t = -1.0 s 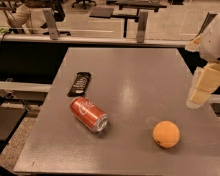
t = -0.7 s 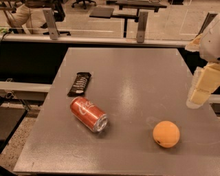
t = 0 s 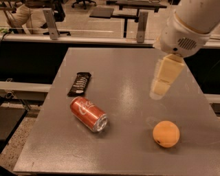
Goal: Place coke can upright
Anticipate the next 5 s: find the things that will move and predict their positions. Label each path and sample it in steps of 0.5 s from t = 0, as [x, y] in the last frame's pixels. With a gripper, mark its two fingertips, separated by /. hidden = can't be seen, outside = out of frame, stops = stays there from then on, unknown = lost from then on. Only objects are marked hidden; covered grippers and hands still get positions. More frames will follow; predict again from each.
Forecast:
red coke can: [89, 114] [89, 114] [89, 114] [89, 114] [89, 114] [89, 114] [90, 113] [91, 110] [92, 108] [92, 97] [95, 84]
robot gripper: [155, 97]/[160, 64] [126, 96]/[132, 64] [94, 102]/[104, 70] [80, 109]/[93, 77] [73, 116]/[86, 85] [71, 122]/[86, 92] [73, 122]/[87, 95] [77, 118]/[89, 97] [80, 114]/[90, 99] [81, 103]/[91, 88] [84, 89]/[93, 75]

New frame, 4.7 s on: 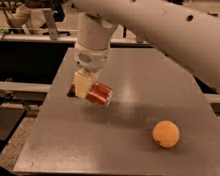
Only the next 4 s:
red coke can: [92, 92] [96, 79] [104, 71] [111, 68] [116, 69] [117, 72] [118, 75] [119, 78] [119, 82]
robot gripper: [81, 97]/[91, 83] [86, 85]/[95, 71] [94, 76]/[102, 62] [103, 71]/[109, 58] [109, 72]/[114, 58] [110, 75]/[115, 62] [112, 78]/[117, 65] [113, 82]/[118, 68] [114, 86]/[118, 71]

